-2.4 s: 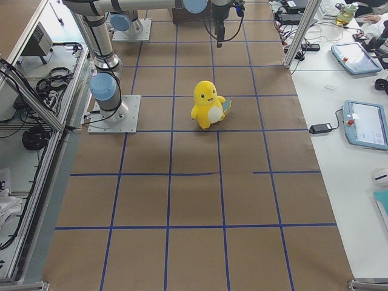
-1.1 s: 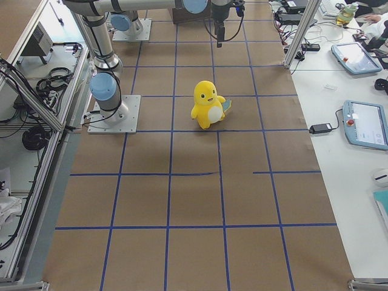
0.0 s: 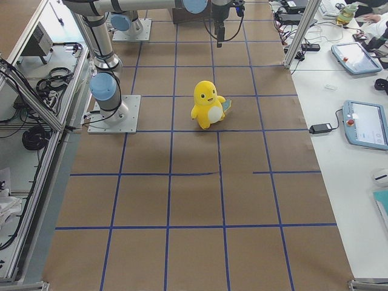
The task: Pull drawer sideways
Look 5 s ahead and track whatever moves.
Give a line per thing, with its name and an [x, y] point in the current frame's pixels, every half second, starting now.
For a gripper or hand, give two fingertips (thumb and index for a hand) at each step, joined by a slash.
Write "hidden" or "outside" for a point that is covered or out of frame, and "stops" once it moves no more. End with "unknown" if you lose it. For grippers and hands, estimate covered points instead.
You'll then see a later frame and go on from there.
robot's left gripper: outside/[202, 2] [199, 3]/[201, 13] [198, 6]/[199, 18] [200, 2]/[198, 16] outside/[201, 11] outside/[204, 7] outside/[203, 6] outside/[202, 6] outside/[200, 6] stops

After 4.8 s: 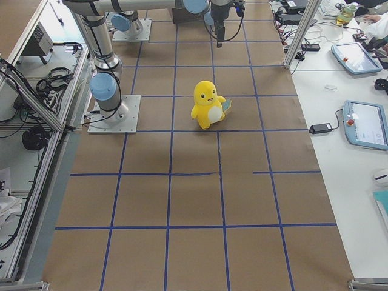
robot's left gripper: outside/[198, 6] outside/[198, 3] outside/[198, 1] outside/[199, 1] outside/[200, 1] outside/[200, 1] outside/[201, 3] [201, 1]/[201, 4] stops

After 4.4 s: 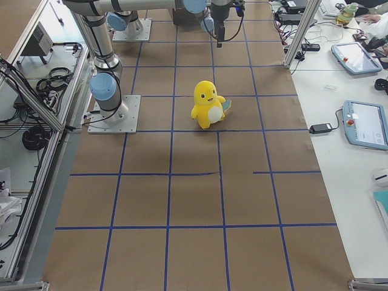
hand on the left: outside outside outside outside outside outside outside outside outside [6, 129]/[9, 125] [31, 57]/[34, 51]
hand on the right: outside outside outside outside outside outside outside outside outside [5, 135]/[13, 130] [35, 71]/[43, 69]
robot's left gripper: [202, 3]/[201, 6] [202, 4]/[202, 7] [203, 4]/[202, 7] [203, 5]/[202, 8] [203, 5]/[203, 9] [203, 6]/[203, 9] [204, 7]/[203, 10] [204, 5]/[203, 12] outside/[203, 13] outside/[204, 8] outside

